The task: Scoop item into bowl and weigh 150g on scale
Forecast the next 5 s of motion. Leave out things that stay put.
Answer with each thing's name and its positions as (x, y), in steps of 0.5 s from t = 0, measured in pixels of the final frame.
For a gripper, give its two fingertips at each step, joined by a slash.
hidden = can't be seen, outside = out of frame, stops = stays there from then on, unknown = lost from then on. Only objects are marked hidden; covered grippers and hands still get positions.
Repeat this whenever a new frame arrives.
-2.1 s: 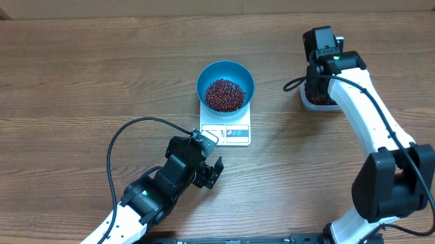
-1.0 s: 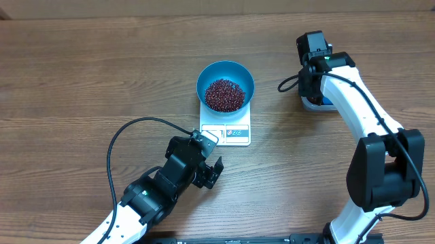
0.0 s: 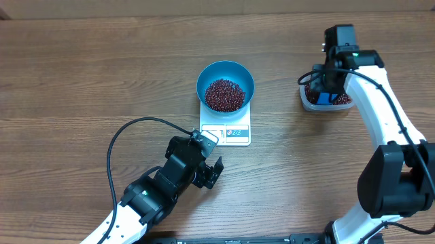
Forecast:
blue measuring scoop: (326, 96) (325, 96) (324, 96) (323, 96) (322, 96) (321, 95) (322, 93) (325, 91) (328, 89) (331, 88) (338, 68)
robot's right gripper: (326, 85)/(326, 85) (331, 85)/(331, 85) (326, 86)/(326, 86) (319, 87)/(319, 87) (318, 89)/(318, 89) (312, 90)/(312, 90) (321, 89)/(321, 89) (331, 89)/(331, 89) (339, 89)/(339, 89) (345, 88)/(345, 88) (353, 72)/(353, 72)

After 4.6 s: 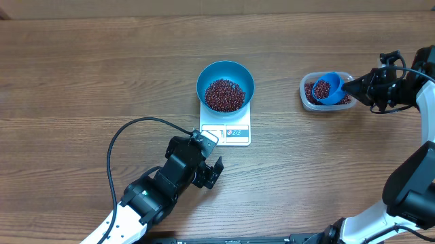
blue measuring scoop: (330, 88) (340, 63) (314, 55) (276, 58) (255, 63) (251, 65) (250, 66) (244, 67) (238, 66) (236, 63) (235, 62)
robot's right gripper: (344, 88)/(344, 88) (356, 67)/(356, 67) (330, 55)/(330, 55) (282, 60)/(283, 60) (264, 65)/(264, 65) (261, 68)/(261, 68) (261, 68)/(261, 68) (252, 70)/(252, 70) (249, 70)/(249, 70) stops

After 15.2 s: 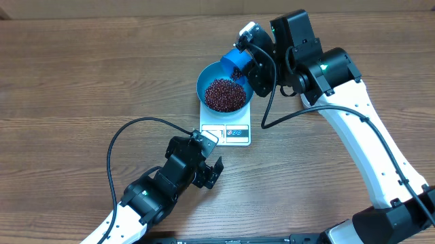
blue measuring scoop: (237, 64) (237, 66) (237, 65) (236, 65) (236, 67) (235, 70) (255, 60) (288, 42) (324, 56) (352, 69) (352, 74)
robot's right gripper: (246, 71)/(247, 71) (247, 72)/(247, 72) (247, 71)/(247, 71) (247, 72)/(247, 71) (248, 74)/(248, 74) (245, 75)/(245, 75) (242, 63)/(242, 63) (303, 44)/(303, 44) (351, 58)/(351, 58) (361, 69)/(361, 69) (354, 73)/(354, 73)

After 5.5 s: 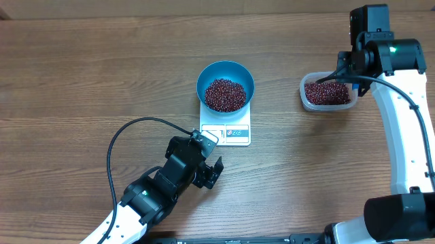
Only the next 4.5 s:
blue measuring scoop: (353, 79) (343, 80) (333, 81) (328, 85) (323, 89) (321, 91) (320, 93) (319, 95) stops
robot's right gripper: (358, 71)/(358, 71) (350, 65)/(350, 65) (335, 73)/(335, 73) (329, 76)/(329, 77) (328, 78)/(328, 78) (327, 79)/(327, 79) (324, 85)/(325, 86) (322, 91)/(328, 98) (327, 94)/(333, 101) (330, 111)/(337, 117)

